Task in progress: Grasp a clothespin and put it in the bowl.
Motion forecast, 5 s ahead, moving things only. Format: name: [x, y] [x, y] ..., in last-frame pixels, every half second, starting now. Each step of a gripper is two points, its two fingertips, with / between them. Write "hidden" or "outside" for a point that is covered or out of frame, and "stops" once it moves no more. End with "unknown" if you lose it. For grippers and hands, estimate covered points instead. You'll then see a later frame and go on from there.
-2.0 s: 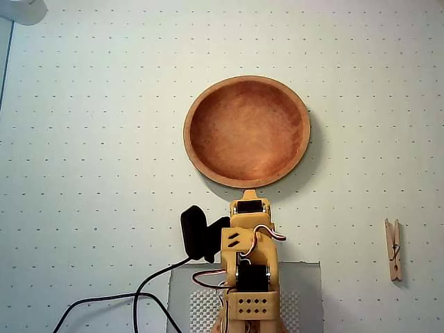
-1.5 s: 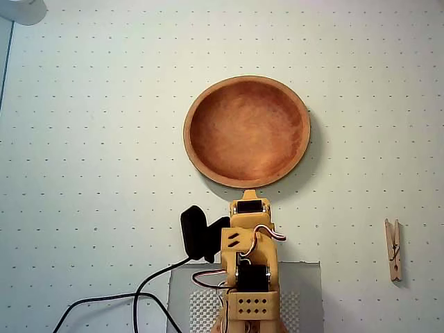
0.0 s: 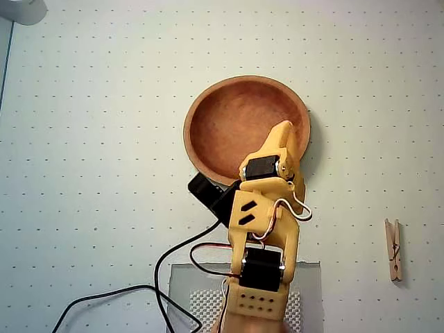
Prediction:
gripper: [289, 118]/[289, 118] [292, 132]/[292, 132] [300, 166]/[300, 166] [348, 189]/[348, 189] [347, 234]/[347, 234] [351, 251]/[351, 251] [384, 227]/[384, 227] [414, 229]/[414, 229] [422, 243]/[422, 243] [413, 240]/[413, 240] [413, 240]/[411, 240]

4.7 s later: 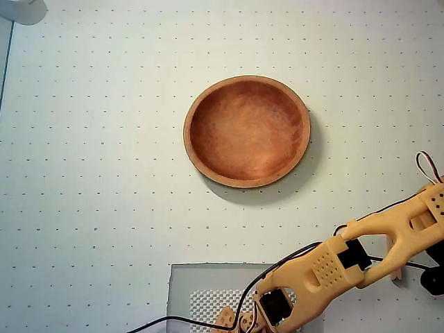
wooden clothespin: [393, 250] [393, 250] [393, 250] [393, 250] [393, 250] [393, 250] [393, 250] [393, 250] [393, 250] [399, 250] [403, 250]
gripper: [413, 240]/[413, 240] [412, 240]/[392, 243] [412, 241]/[379, 245] [411, 244]/[378, 242] [412, 251]/[379, 247] [403, 251]/[372, 247] [421, 245]/[389, 241] [410, 252]/[379, 247] [409, 252]/[379, 248] [409, 253]/[391, 250] [409, 252]/[401, 251]

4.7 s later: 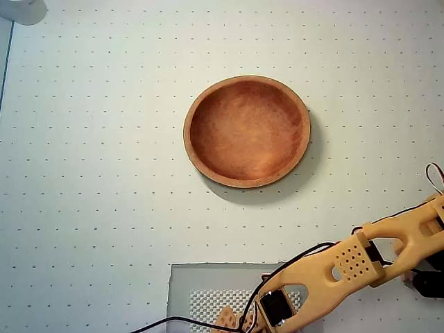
wooden clothespin: [403, 250] [404, 248] [411, 212] hidden [272, 136] [230, 133] hidden hidden hidden hidden hidden
gripper: [409, 252]/[400, 251] [412, 250]/[403, 248] [419, 200]/[408, 201] [358, 163]/[347, 166] [283, 136]/[272, 139] [233, 136]/[223, 139] [228, 146]/[218, 149] [241, 139]/[231, 140] [278, 123]/[269, 123] [263, 140]/[254, 140] [252, 146]/[243, 147]

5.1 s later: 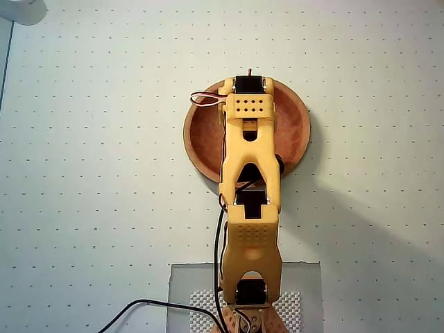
gripper: [252, 147]/[243, 147] [254, 149]/[232, 149] [256, 116]/[243, 117] [258, 132]/[258, 132] [269, 148]/[269, 148] [252, 147]/[252, 147] [245, 150]/[245, 150] [243, 165]/[243, 164] [248, 179]/[248, 179] [249, 195]/[249, 195] [249, 195]/[249, 195]

